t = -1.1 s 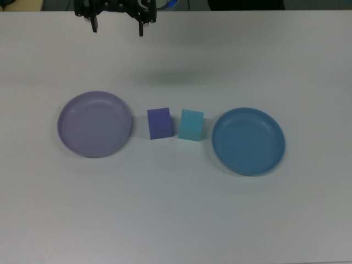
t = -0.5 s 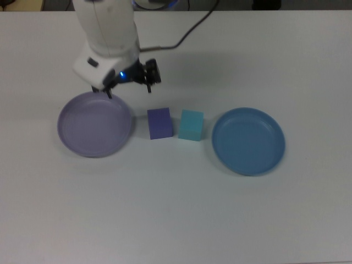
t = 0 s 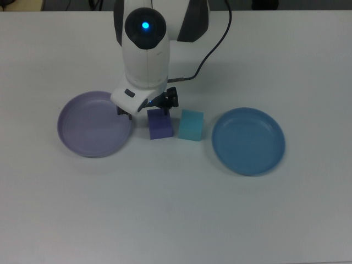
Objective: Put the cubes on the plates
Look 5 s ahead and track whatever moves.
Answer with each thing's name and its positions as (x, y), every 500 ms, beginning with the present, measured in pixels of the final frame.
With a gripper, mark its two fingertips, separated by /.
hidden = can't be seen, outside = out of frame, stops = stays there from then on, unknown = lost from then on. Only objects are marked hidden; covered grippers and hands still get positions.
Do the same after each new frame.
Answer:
purple cube: (160, 123) (161, 123) (162, 123) (162, 123) (162, 123) (159, 123) (127, 124) (98, 124) stops
gripper: (132, 117)/(164, 113) (137, 119)/(168, 114) (139, 119)/(170, 114) (141, 118)/(173, 114) (148, 117)/(179, 113) (153, 119)/(173, 116) (115, 115)/(135, 115) (89, 113)/(112, 115) (109, 110)/(142, 111) (181, 109)/(213, 113) (180, 118)/(210, 123)

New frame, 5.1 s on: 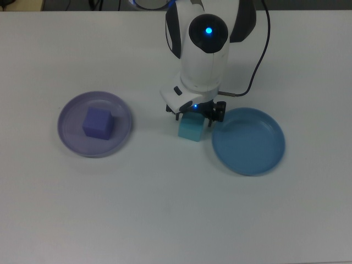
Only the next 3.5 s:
turquoise cube: (192, 125) (194, 127) (231, 118) (241, 141) (240, 146) stops
gripper: (180, 118)/(210, 123) (186, 122)/(206, 126) (222, 113)/(242, 116) (232, 136)/(253, 139) (227, 120)/(264, 127) (172, 58)/(213, 64) (101, 33)/(143, 39) (90, 32)/(132, 37)

